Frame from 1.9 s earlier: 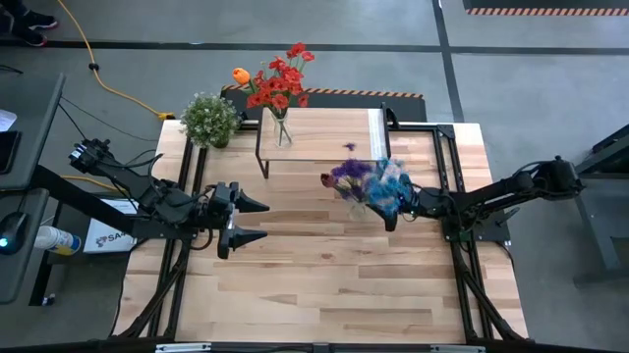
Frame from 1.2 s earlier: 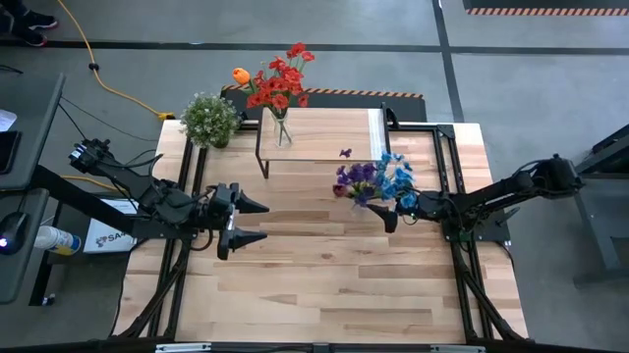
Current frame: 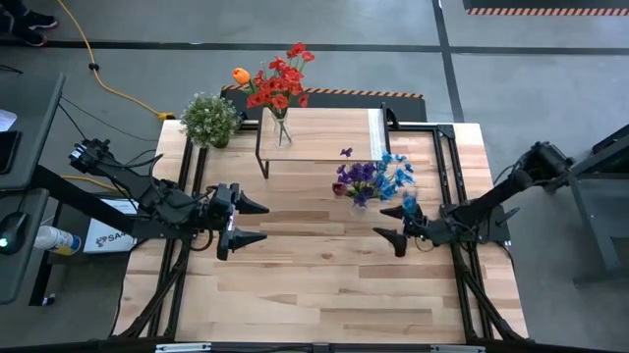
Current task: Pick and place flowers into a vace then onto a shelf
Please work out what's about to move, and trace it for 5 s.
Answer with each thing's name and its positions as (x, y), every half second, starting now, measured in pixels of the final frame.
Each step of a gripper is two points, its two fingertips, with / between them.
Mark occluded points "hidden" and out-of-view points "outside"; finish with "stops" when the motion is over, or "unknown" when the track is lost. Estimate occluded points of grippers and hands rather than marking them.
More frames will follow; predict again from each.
robot's right gripper: (372, 228)/(377, 212) (384, 234)/(390, 219) (380, 241)/(386, 226) (372, 232)/(379, 218) (363, 227)/(371, 214) (360, 245)/(365, 228) (361, 254)/(363, 238) (361, 249)/(365, 233) (362, 232)/(370, 217) (358, 220)/(367, 205) (354, 211)/(364, 197)

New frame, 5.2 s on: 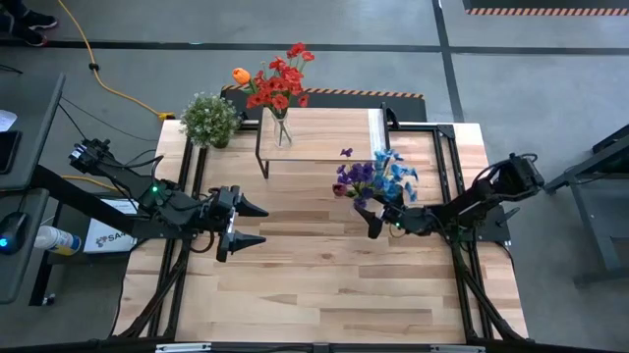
blue and purple flower bouquet: (374, 179) (372, 179) (372, 178) (375, 175) (382, 167) (396, 146) (412, 109) (413, 76) (380, 68) (368, 73) (392, 84)
clear glass vase: (359, 208) (359, 208) (359, 208) (359, 207) (358, 202) (361, 184) (372, 153) (375, 124) (359, 119) (358, 120) (370, 126)
robot's right gripper: (354, 207)/(363, 193) (350, 201)/(360, 187) (348, 202)/(359, 188) (350, 198)/(358, 188) (350, 193)/(356, 186) (354, 175)/(360, 167) (373, 134)/(382, 126) (374, 104)/(383, 98) (351, 101)/(359, 96) (347, 107)/(356, 101) (360, 115)/(368, 110)

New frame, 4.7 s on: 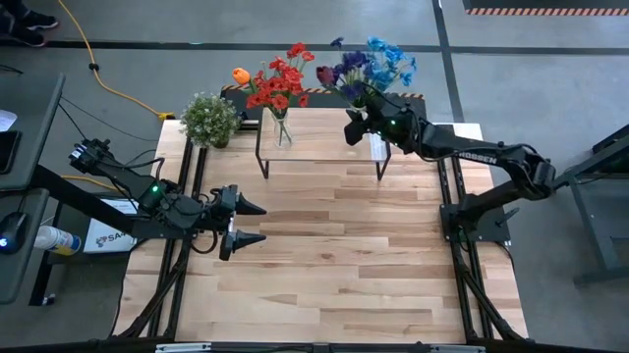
blue and purple flower bouquet: (366, 75) (409, 90) (397, 90) (389, 91) (385, 93) (382, 94) stops
clear glass vase: (358, 122) (378, 129) (370, 133) (365, 135) (364, 136) stops
robot's right gripper: (347, 108)/(355, 102) (370, 116)/(378, 111) (360, 117)/(368, 111) (359, 118)/(367, 112) (356, 120)/(364, 114) (353, 124)/(364, 114) (349, 129)/(359, 118) (349, 130)/(360, 119) (358, 132)/(368, 121) (369, 134)/(379, 122) (386, 148)/(394, 134)

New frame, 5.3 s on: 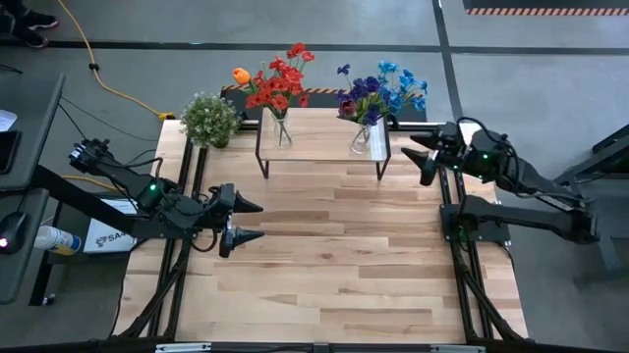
robot's left gripper: (264, 210)/(265, 235) (262, 207)/(264, 232) (261, 199)/(266, 223) (254, 178)/(266, 202) (241, 165)/(256, 185) (221, 158)/(226, 166) (215, 172)/(216, 175) (225, 185)/(225, 186) (234, 193)/(234, 195) (236, 192)/(237, 195) (241, 196)/(242, 199)
robot's right gripper: (400, 148)/(407, 136) (416, 143)/(416, 142) (420, 141)/(420, 141) (419, 143)/(419, 143) (424, 141)/(424, 141) (444, 142)/(444, 142) (445, 157)/(445, 157) (438, 166)/(438, 165) (427, 173)/(427, 172) (426, 176)/(426, 175) (405, 180)/(405, 179)

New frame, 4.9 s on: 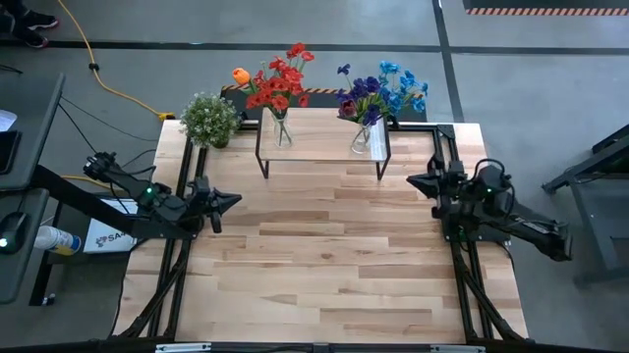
robot's left gripper: (240, 196)/(241, 198) (241, 197)/(242, 198) (243, 196)/(244, 198) (247, 186)/(249, 190) (247, 183)/(248, 185) (244, 181)/(245, 184) stops
robot's right gripper: (409, 178)/(409, 178) (403, 177)/(403, 176) (404, 173)/(404, 173) (404, 173)/(404, 173) (405, 171)/(405, 170) (408, 171)/(408, 171) (405, 169)/(405, 168) (408, 159)/(408, 159) (404, 165)/(404, 165) stops

